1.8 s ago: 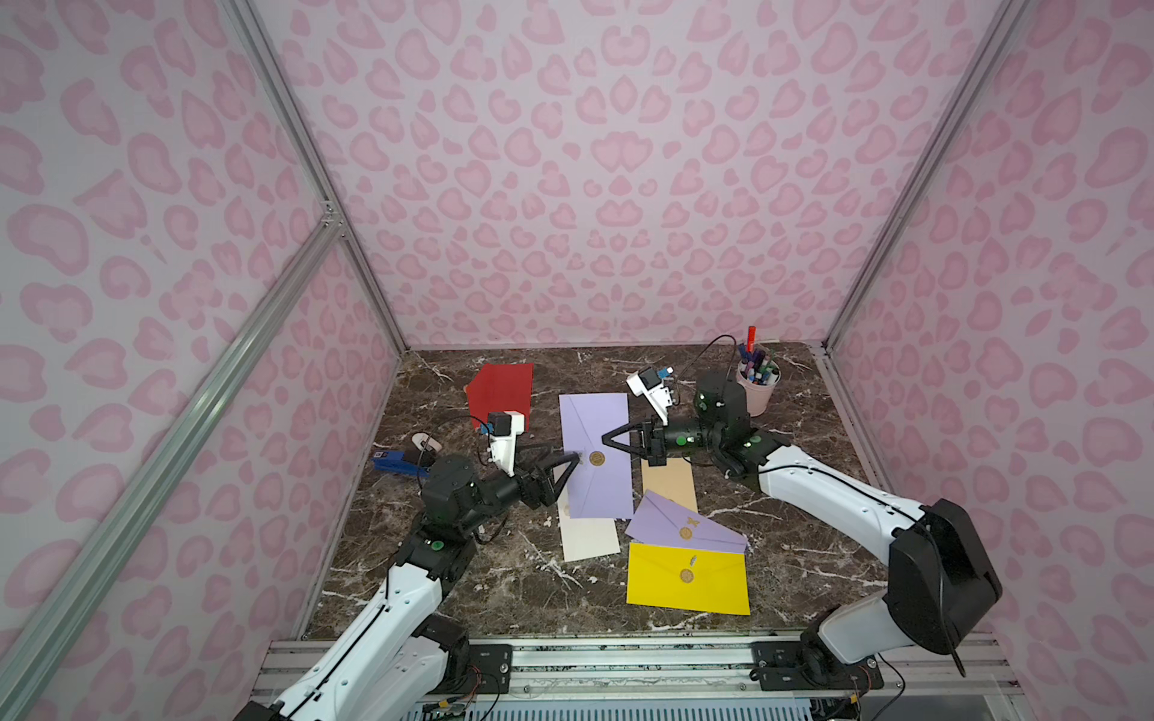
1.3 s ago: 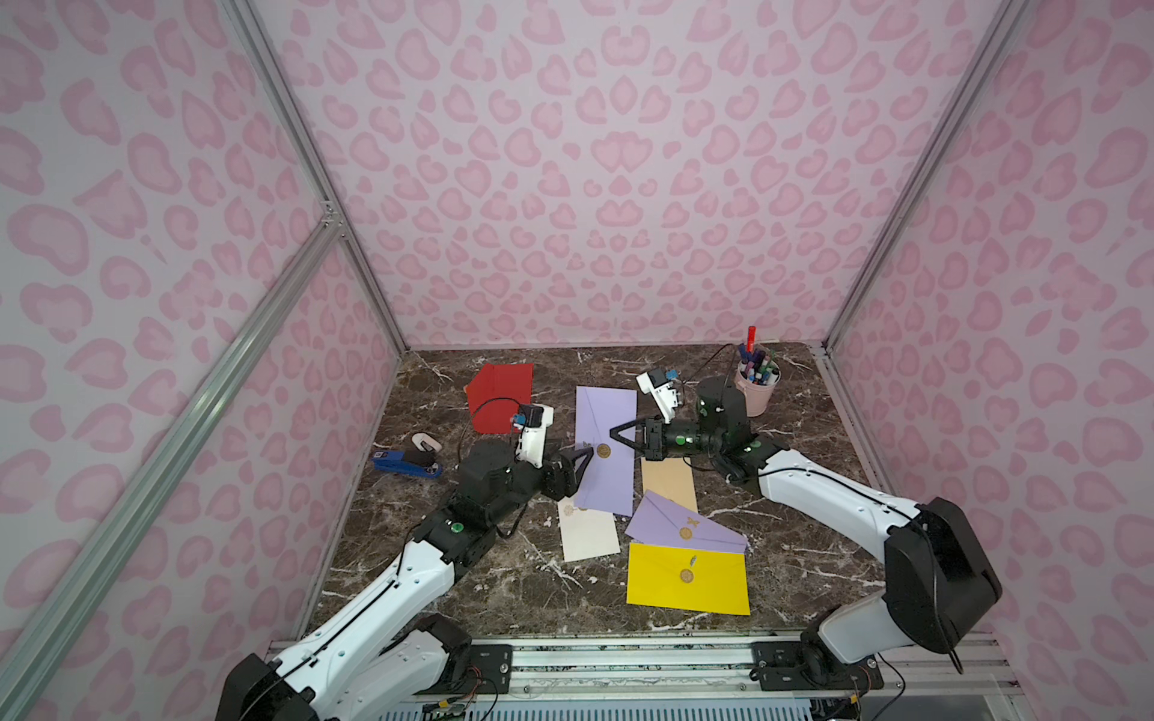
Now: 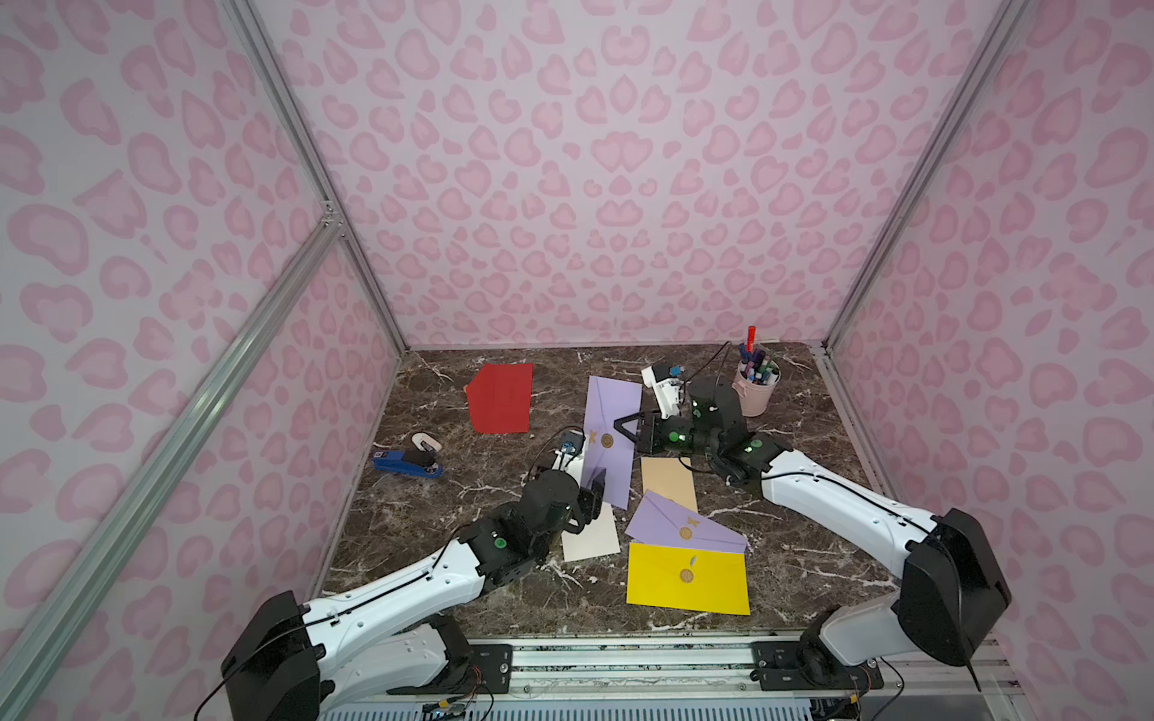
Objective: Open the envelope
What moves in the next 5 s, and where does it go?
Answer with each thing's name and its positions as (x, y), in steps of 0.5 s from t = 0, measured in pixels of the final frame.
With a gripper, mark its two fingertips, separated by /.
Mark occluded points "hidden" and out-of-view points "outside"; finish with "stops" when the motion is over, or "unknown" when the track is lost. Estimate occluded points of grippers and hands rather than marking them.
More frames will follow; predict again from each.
robot's left gripper: (569, 459)/(604, 472) (568, 460)/(603, 471) (565, 459)/(601, 470) (558, 459)/(594, 469) (554, 459)/(591, 468) (550, 460)/(588, 469) (545, 461)/(584, 469) stops

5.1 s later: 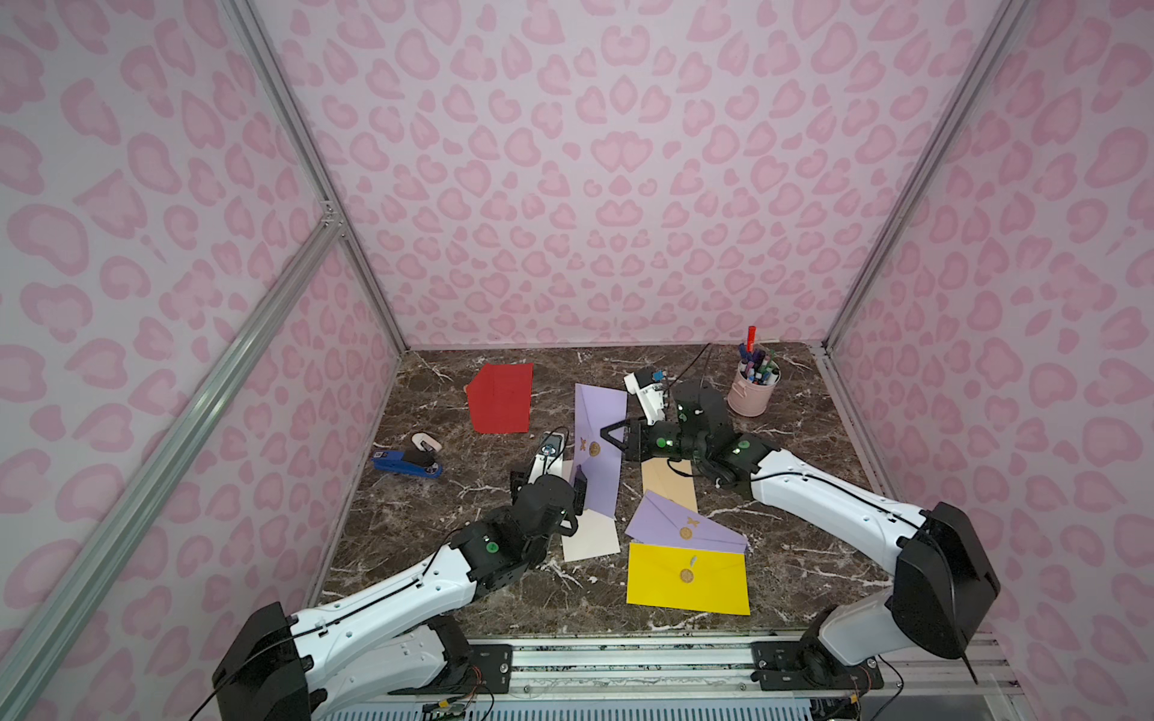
lavender envelope: (597, 449) (597, 452) (594, 442) (592, 445) (590, 445) (582, 451) (574, 453) (566, 447) (562, 431) (557, 404) (557, 392)
robot's left gripper: (536, 459)/(578, 467) (535, 459)/(577, 466) (545, 460)/(586, 475) (538, 457)/(581, 467) (515, 458)/(560, 462) (500, 460)/(546, 460) (493, 462)/(539, 461) (499, 458)/(546, 462) (492, 457)/(539, 460) (481, 459)/(529, 459) (483, 461)/(530, 461)
robot's right gripper: (601, 433)/(601, 433) (601, 436)/(601, 436) (599, 426)/(599, 426) (598, 428)/(598, 428) (598, 428)/(598, 428) (592, 440)/(592, 440) (582, 452)/(582, 452) (575, 456)/(575, 456) (584, 412)/(584, 412) (572, 378)/(572, 378) (571, 373)/(571, 373)

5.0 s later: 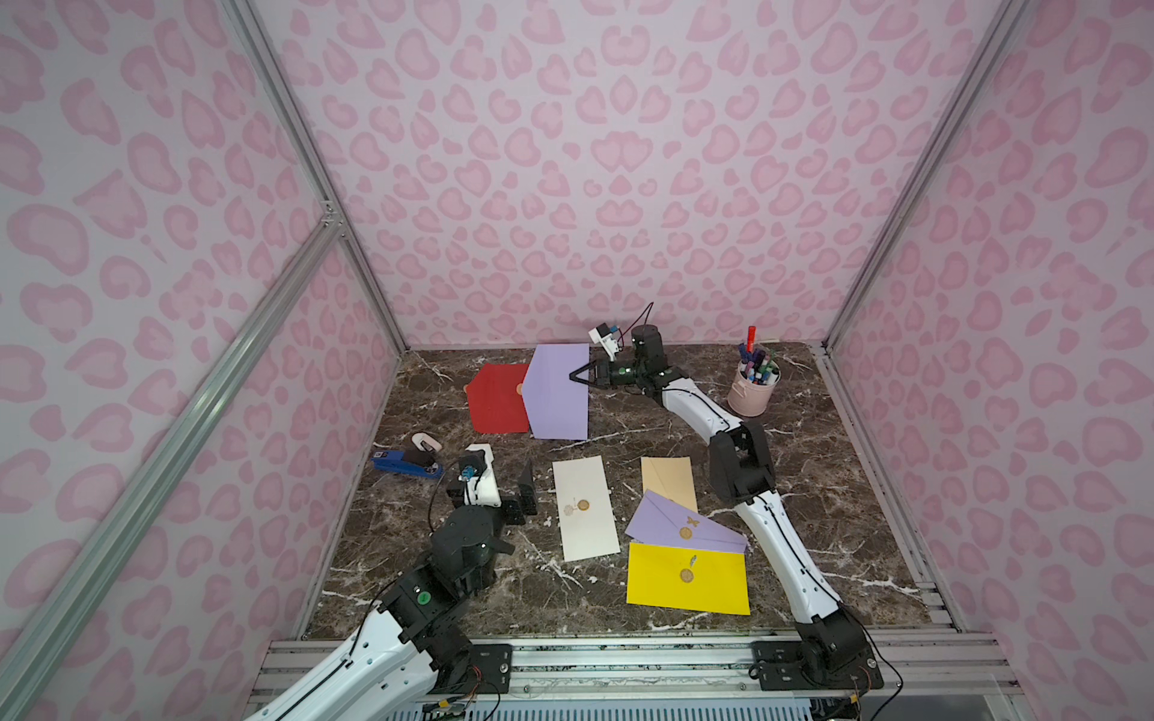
robot's left gripper: (483, 461)/(531, 462) (484, 461)/(531, 462) (487, 462)/(534, 463) (490, 462)/(537, 464) (491, 462)/(537, 465) (508, 455)/(554, 459) (537, 471)/(573, 475) (550, 493)/(582, 497) (550, 505)/(580, 506) (562, 497)/(588, 498) (579, 499)/(580, 499)
robot's right gripper: (571, 375)/(571, 375) (575, 381)/(576, 381) (586, 376)/(592, 379) (591, 375)/(598, 379) (592, 371)/(602, 374) (582, 359)/(594, 357) (601, 454)/(612, 450) (604, 505)/(616, 501) (603, 512)/(616, 509) (607, 509)/(620, 506) (611, 506)/(623, 504)

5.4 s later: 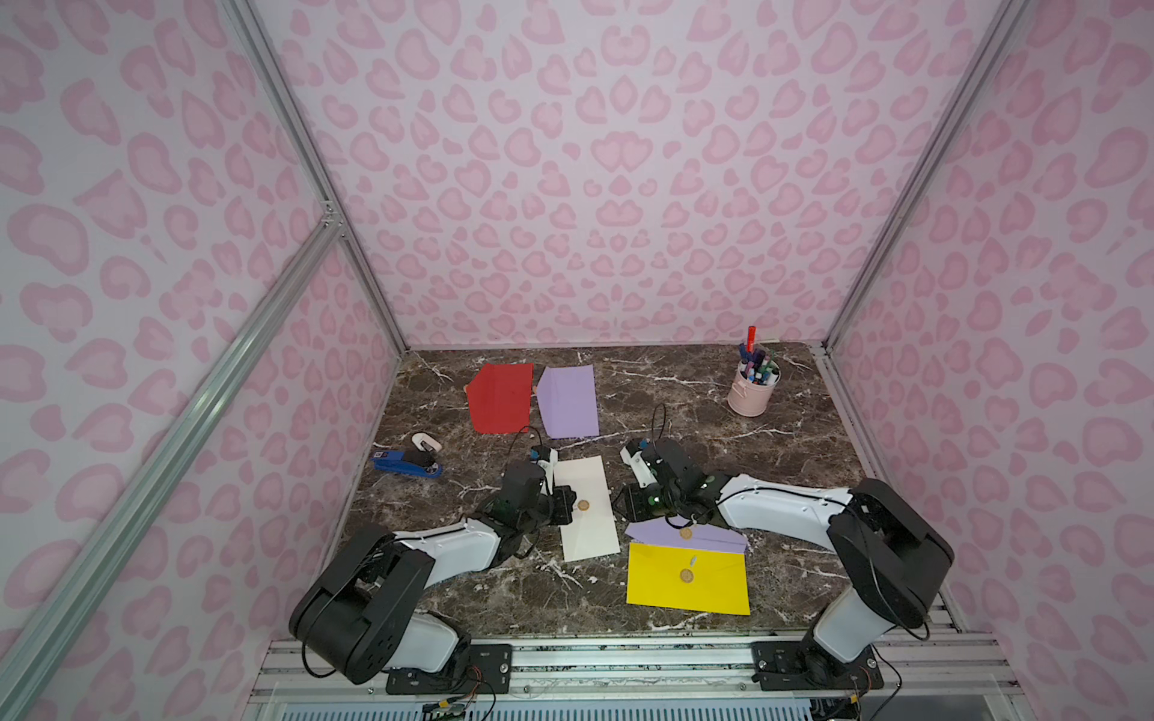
cream envelope: (584, 508) (584, 508) (585, 508) (586, 507) (586, 506) (584, 502) (582, 488) (581, 475) (583, 454) stops
robot's left gripper: (575, 496)/(576, 496) (567, 501)/(568, 501) (564, 506)/(565, 506) (565, 505)/(565, 505) (565, 505)/(566, 505) (566, 504)/(567, 504) (565, 504)/(566, 504) (540, 473)/(573, 472) (549, 457)/(567, 463) (566, 457)/(567, 458) (572, 459)/(572, 459)
robot's right gripper: (613, 505)/(624, 503) (614, 509)/(625, 507) (612, 514)/(623, 512) (610, 520)/(621, 519) (603, 521)/(613, 522) (587, 507)/(594, 510) (591, 503)/(591, 503) (590, 489)/(590, 489) (596, 462)/(596, 462) stops

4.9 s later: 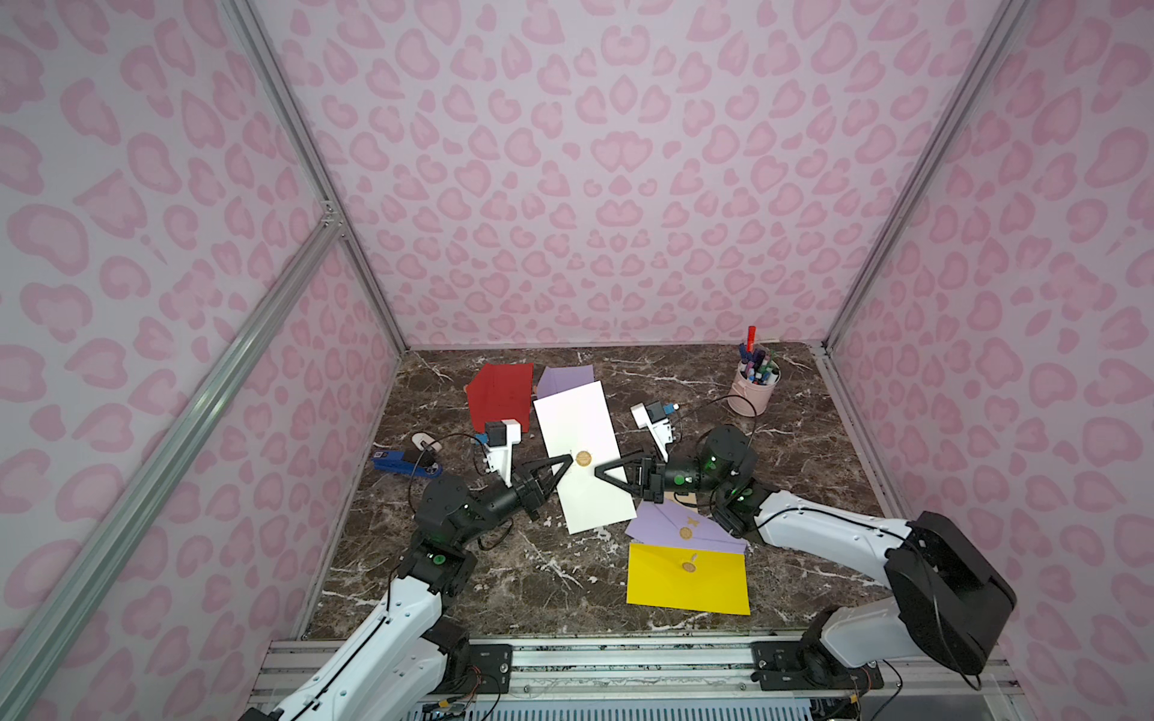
robot's left gripper: (570, 458)/(571, 459) (580, 467)/(580, 468) (583, 469)/(584, 470) (550, 451)/(574, 461) (574, 460)/(602, 473) (558, 458)/(590, 468) (552, 456)/(588, 466) (545, 455)/(582, 464) (536, 456)/(574, 463) stops
robot's right gripper: (596, 471)/(596, 467) (601, 451)/(601, 449) (601, 456)/(601, 456) (606, 454)/(606, 454) (598, 432)/(598, 432) (602, 432)/(602, 432) (603, 432)/(603, 432) (601, 433)/(601, 433) stops

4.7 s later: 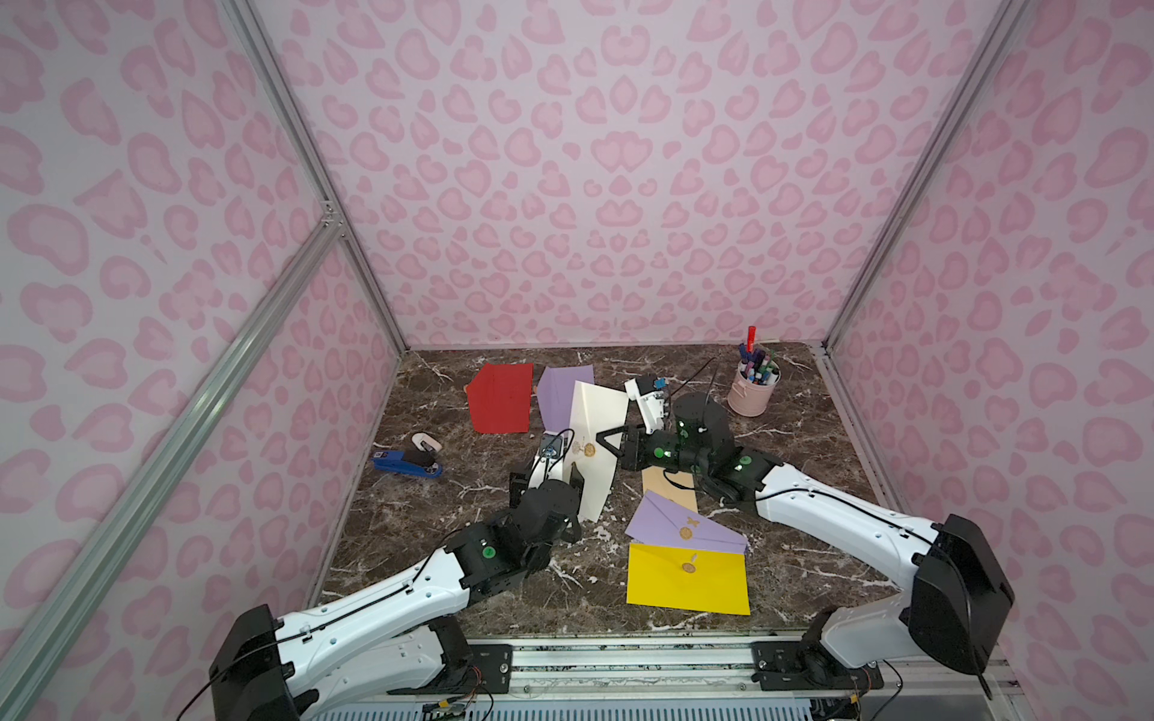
robot's left gripper: (533, 457)/(572, 464) (531, 458)/(570, 464) (540, 459)/(578, 469) (553, 458)/(591, 471) (543, 455)/(582, 465) (539, 456)/(578, 465) (537, 456)/(577, 465) (537, 456)/(577, 465) (535, 456)/(575, 465) (533, 457)/(573, 465) (510, 455)/(553, 459)

